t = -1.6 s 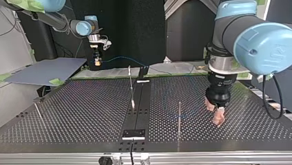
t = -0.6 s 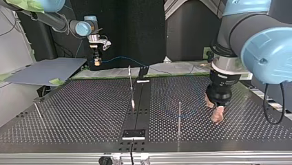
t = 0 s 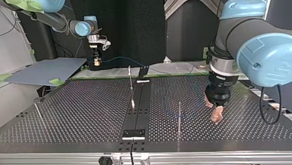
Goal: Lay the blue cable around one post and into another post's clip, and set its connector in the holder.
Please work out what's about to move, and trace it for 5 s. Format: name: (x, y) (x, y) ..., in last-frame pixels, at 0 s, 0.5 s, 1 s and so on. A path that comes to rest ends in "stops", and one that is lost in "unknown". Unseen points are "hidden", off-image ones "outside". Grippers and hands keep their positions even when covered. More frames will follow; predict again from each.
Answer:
robot's left gripper: (214, 106) (205, 107) (200, 108) (202, 107) (201, 107) (191, 96) (171, 81) (157, 63) (153, 48) (160, 36) (164, 27)

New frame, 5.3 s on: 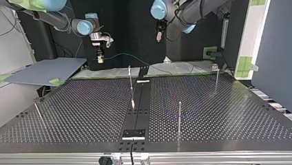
robot's left gripper: (160, 33) (155, 41) (149, 42) (141, 47) (137, 53) (133, 56) (136, 55) (136, 54) (136, 56) (139, 61) (139, 63)
robot's right gripper: (101, 60) (102, 58) (99, 57) (100, 63) (104, 62) (105, 63) (106, 64) stops

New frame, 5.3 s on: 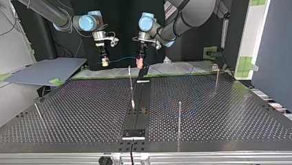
robot's left gripper: (140, 63) (137, 65) (141, 67) (142, 70) (140, 72) (140, 74) (139, 77) (139, 77) (138, 74) (142, 68) (142, 70)
robot's right gripper: (106, 63) (104, 62) (101, 63) (101, 66) (100, 69) (98, 71) (95, 72) (92, 73) (93, 72) stops

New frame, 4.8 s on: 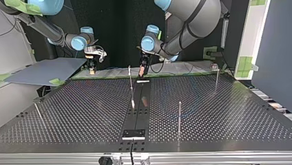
robot's left gripper: (142, 69) (140, 68) (138, 67) (138, 68) (134, 71) (130, 72) (129, 73) (129, 73) (130, 73) (130, 73) (135, 74)
robot's right gripper: (93, 71) (93, 71) (93, 71) (93, 70) (94, 70) (94, 70) (94, 70) (93, 70) (88, 70) (82, 71) (81, 75)

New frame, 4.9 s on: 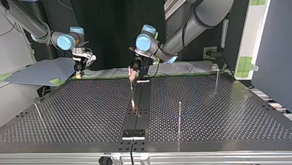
robot's left gripper: (133, 73) (138, 68) (142, 53) (158, 56) (174, 81) (202, 96) (216, 98) (201, 95) (196, 96) (201, 104) (203, 110)
robot's right gripper: (80, 75) (82, 75) (84, 73) stops

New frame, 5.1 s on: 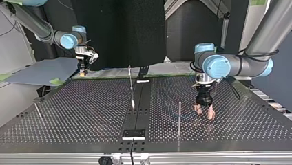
blue cable: (164, 84) (162, 85) (159, 86) (155, 87) (153, 87) (151, 87) stops
robot's right gripper: (84, 73) (79, 74) (67, 85) (50, 96) (44, 89) (35, 91) (26, 90) (34, 92) (38, 94) stops

